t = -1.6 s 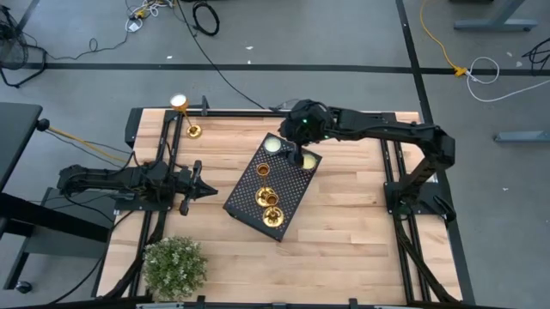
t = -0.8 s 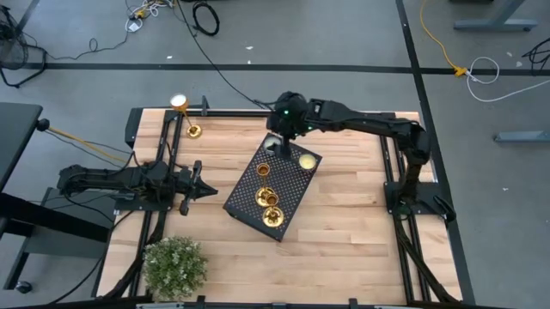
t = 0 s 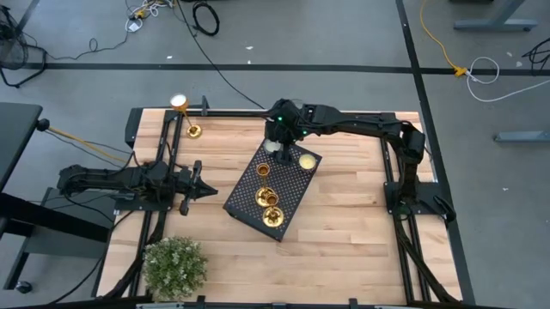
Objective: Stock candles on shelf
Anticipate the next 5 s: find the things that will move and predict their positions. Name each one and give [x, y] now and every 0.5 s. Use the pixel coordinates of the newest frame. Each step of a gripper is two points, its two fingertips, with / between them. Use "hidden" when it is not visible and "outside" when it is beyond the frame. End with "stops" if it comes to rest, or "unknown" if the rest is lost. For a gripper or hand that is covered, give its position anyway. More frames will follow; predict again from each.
white tealight candle: [272, 144] [273, 145] [273, 146] [273, 147] [277, 148] [281, 150] [284, 151] stops
robot's right gripper: [269, 156]/[270, 135] [266, 156]/[266, 136] [270, 161]/[270, 143] [270, 157]/[271, 140] [272, 156]/[272, 141] [276, 151]/[276, 135] [281, 160]/[281, 144] [283, 162]/[283, 147] [282, 163]/[283, 147] [285, 162]/[286, 142] [288, 158]/[289, 137]

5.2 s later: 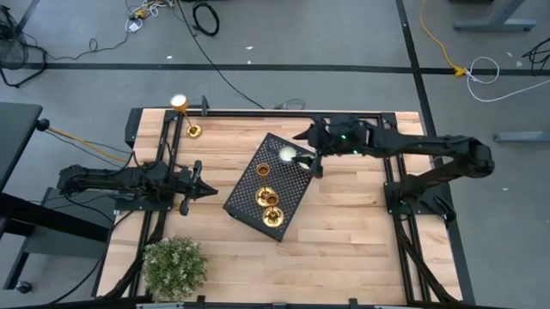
robot's right gripper: [291, 157]/[293, 137] [312, 164]/[313, 155] [325, 170]/[325, 167] [334, 179]/[334, 179] [342, 186]/[342, 185] [346, 189]/[346, 189] [347, 190]/[347, 190] [346, 186]/[346, 185] stops

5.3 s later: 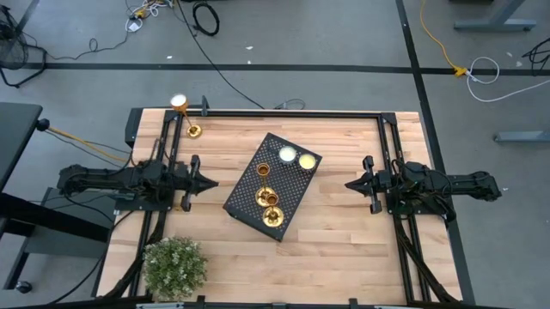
robot's left gripper: [218, 183]/[218, 184] [216, 168]/[216, 168] [203, 155]/[203, 155] [189, 143]/[189, 143] [181, 136]/[181, 137] [188, 123]/[190, 130] [193, 122]/[201, 136] [204, 127]/[211, 140] [209, 119]/[216, 133] [191, 119]/[202, 132] [183, 112]/[198, 127]

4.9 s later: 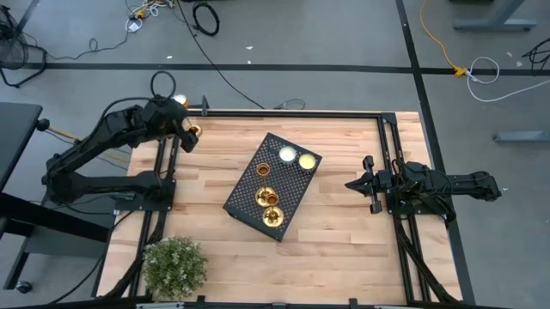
robot's left gripper: [183, 115]/[198, 130] [183, 111]/[198, 125] [184, 112]/[199, 125] [185, 114]/[200, 127] [188, 113]/[203, 125] [188, 103]/[204, 115] [188, 104]/[205, 115] [192, 106]/[208, 117] [180, 94]/[198, 106] [171, 91]/[191, 103] [169, 95]/[190, 106]

